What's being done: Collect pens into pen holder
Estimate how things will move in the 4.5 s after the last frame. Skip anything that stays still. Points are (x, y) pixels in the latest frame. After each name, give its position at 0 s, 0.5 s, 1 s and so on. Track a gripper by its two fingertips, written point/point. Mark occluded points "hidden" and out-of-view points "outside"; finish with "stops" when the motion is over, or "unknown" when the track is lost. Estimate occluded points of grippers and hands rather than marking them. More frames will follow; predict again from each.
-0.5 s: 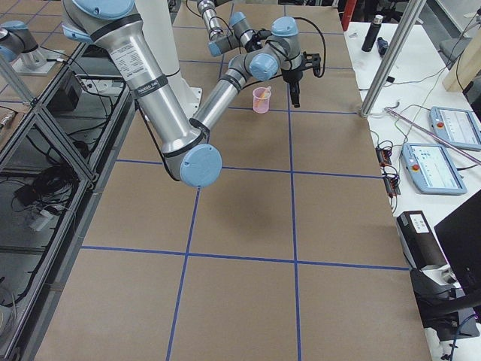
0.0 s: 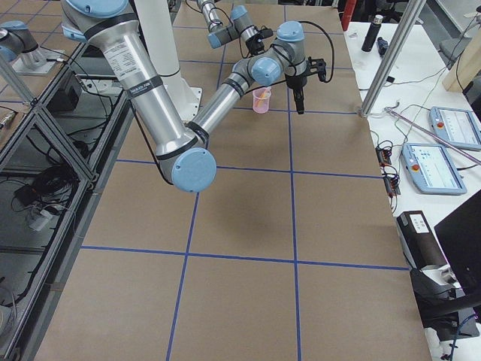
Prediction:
robot's left gripper: (274, 69)/(264, 74) (274, 44)/(265, 52) (279, 17)/(270, 24) outside/(270, 3) outside outside stops
robot's right gripper: (299, 98)/(301, 114) (299, 130)/(305, 147) (287, 182)/(297, 203) (255, 230)/(262, 256) (232, 253)/(234, 281) (234, 252)/(237, 280) (239, 249)/(243, 277) stops

